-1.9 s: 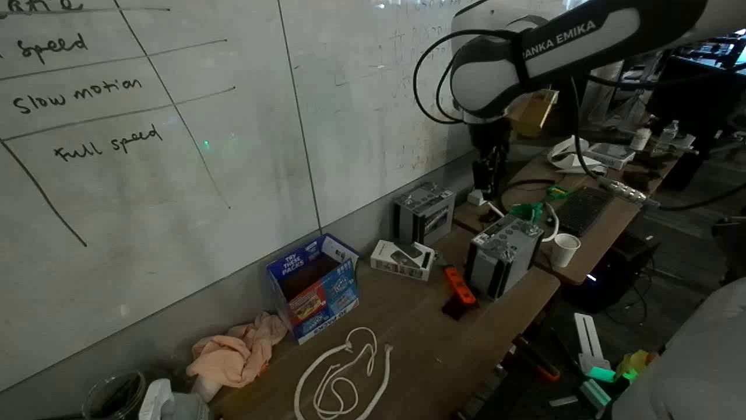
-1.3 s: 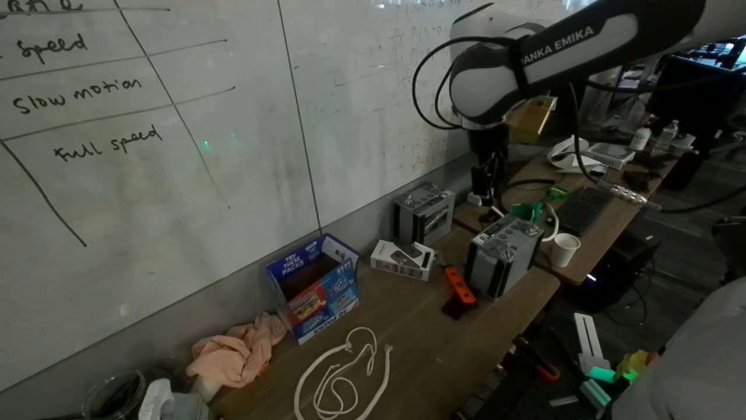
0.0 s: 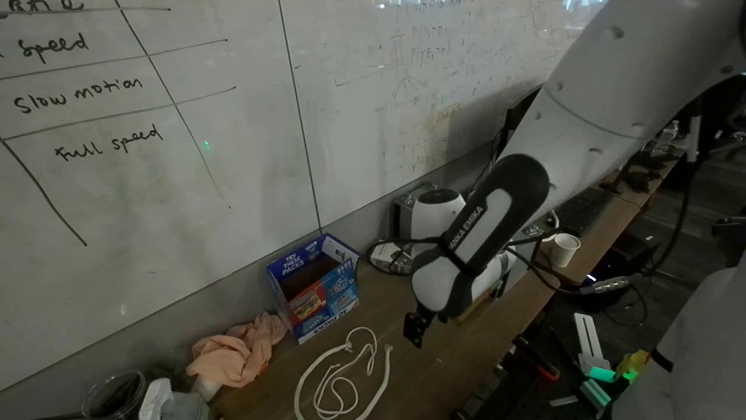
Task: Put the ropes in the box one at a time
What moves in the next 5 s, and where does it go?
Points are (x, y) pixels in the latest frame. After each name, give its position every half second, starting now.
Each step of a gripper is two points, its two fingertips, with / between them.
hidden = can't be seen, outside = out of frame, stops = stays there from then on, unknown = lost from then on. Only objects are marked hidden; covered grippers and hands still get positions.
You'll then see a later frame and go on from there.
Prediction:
gripper: (441, 321)/(418, 344) (433, 352)/(402, 366) (416, 371)/(383, 375) (397, 391)/(365, 393) (371, 411)/(337, 414) (357, 412)/outside (348, 408)/outside (350, 401)/outside (348, 395)/(321, 417) (345, 395)/(318, 417) (334, 398)/(322, 409)

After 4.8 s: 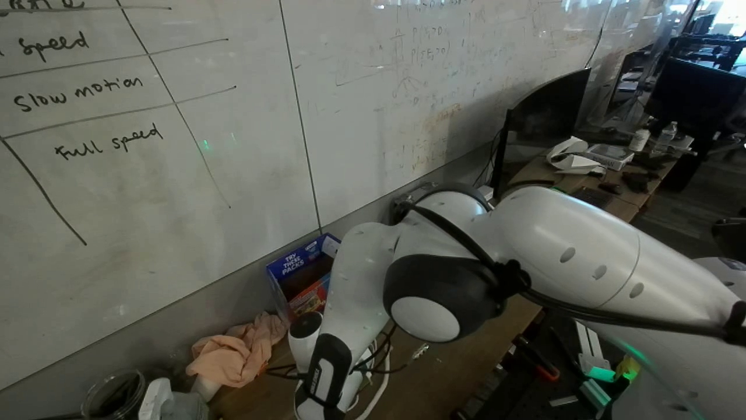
thin white rope: (345, 376) (345, 375) (347, 365) (345, 333) (329, 303) (323, 264) (321, 255) (325, 272) (329, 288) (330, 294) (330, 295)
gripper: (339, 397)/(320, 413) (330, 399)/(326, 402) (331, 376)/(328, 379) (309, 302)/(306, 304) (289, 225)/(285, 226) (281, 159)/(277, 160) (276, 140)/(272, 140) (291, 178)/(286, 179) (317, 226)/(314, 228) (314, 258)/(310, 260) (304, 262)/(301, 264)

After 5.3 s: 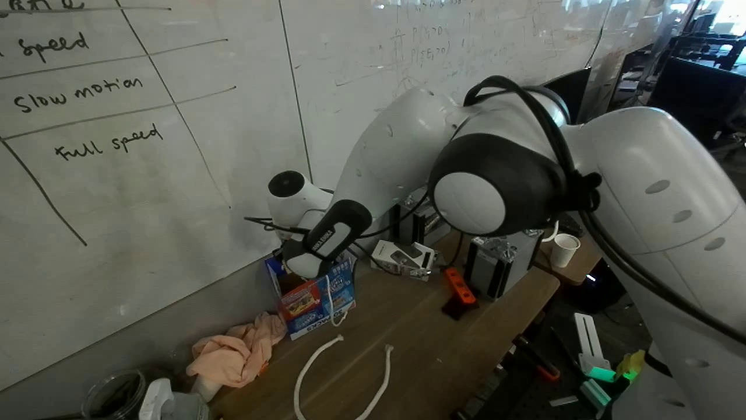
gripper: (302, 258)/(298, 260) (301, 255)/(297, 257) (312, 248)/(296, 255) (337, 224)/(312, 236) (359, 239)/(334, 255) (368, 307)/(345, 330) (375, 373)/(352, 403) (367, 405)/outside outside outside outside

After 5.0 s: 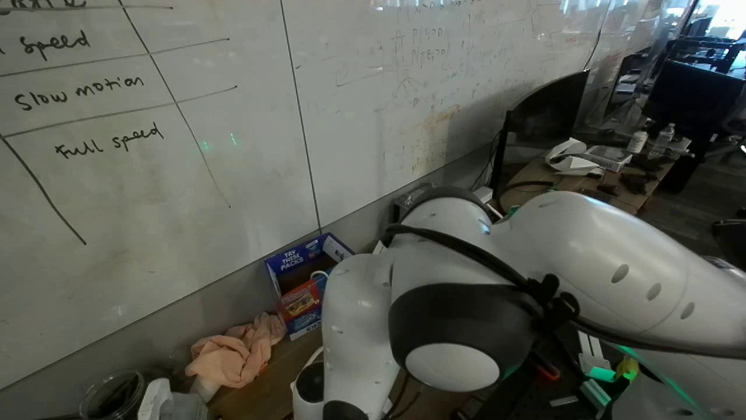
thick white rope: (342, 388) hidden (342, 388) (342, 388) (344, 386) (343, 346) (311, 299) (313, 229) (305, 211) (282, 222) (272, 230)
gripper: outside (320, 414)/outside (318, 411)/outside (312, 415)/outside (314, 409)/(312, 415) (303, 334)/(300, 338) (294, 254)/(290, 256) (299, 169)/(295, 171) (293, 144)/(288, 146) (267, 178)/(262, 180) (265, 194)/(261, 197)

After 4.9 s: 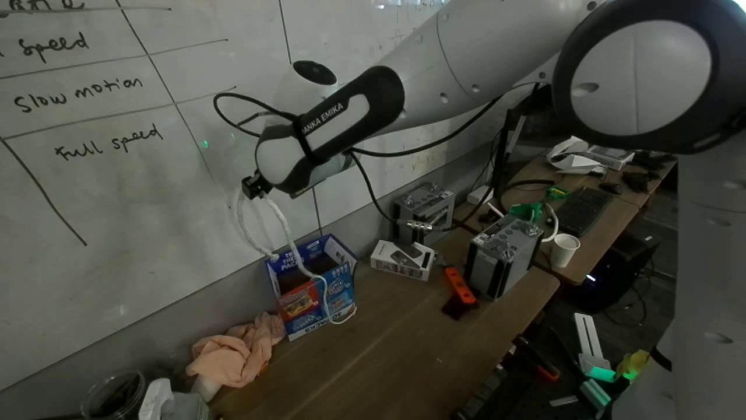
thick white rope: (269, 230) (289, 232) (294, 245) (298, 281) stops
gripper: (263, 193)/(258, 196) (285, 202)/(282, 205) (289, 219)/(286, 221) (299, 218)/(291, 226) (325, 209)/(307, 225) (350, 232)/(332, 250) (365, 281)/(348, 302) (354, 313)/(334, 334) (348, 320)/(327, 341) (340, 316)/(320, 335) (340, 304)/(320, 323)

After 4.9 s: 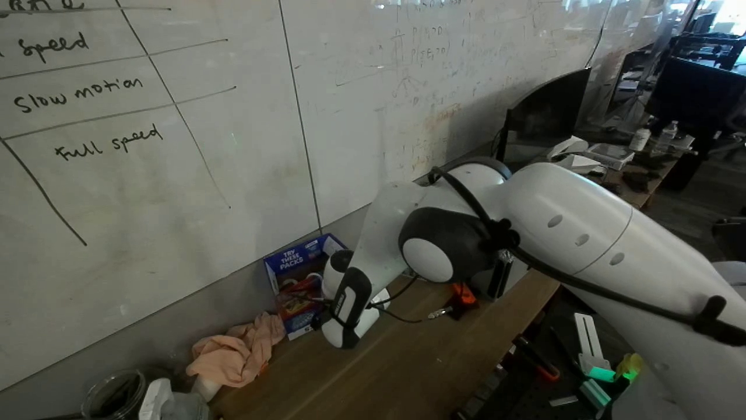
thin white rope: (330, 300) (328, 296) (326, 294) (326, 294) (326, 294) (326, 294) (326, 293) hidden hidden hidden (315, 268)
thick white rope: (297, 287) (296, 286) (295, 285) (295, 285) (295, 285) (295, 285) (295, 285) hidden hidden hidden (321, 307)
blue snack box: (310, 286) (309, 284) (308, 282) (308, 282) (308, 282) (308, 282) (308, 282) (308, 281) (313, 283) (322, 290) (332, 296)
gripper: (339, 307)/(320, 326) (339, 300)/(320, 317) (340, 299)/(320, 316) (340, 299)/(321, 317) (341, 299)/(322, 317) (340, 302)/(326, 316) (336, 308)/(333, 311) (336, 300)/(335, 302) (328, 262)/(327, 264) (315, 216)/(314, 218) (317, 213)/(316, 215)

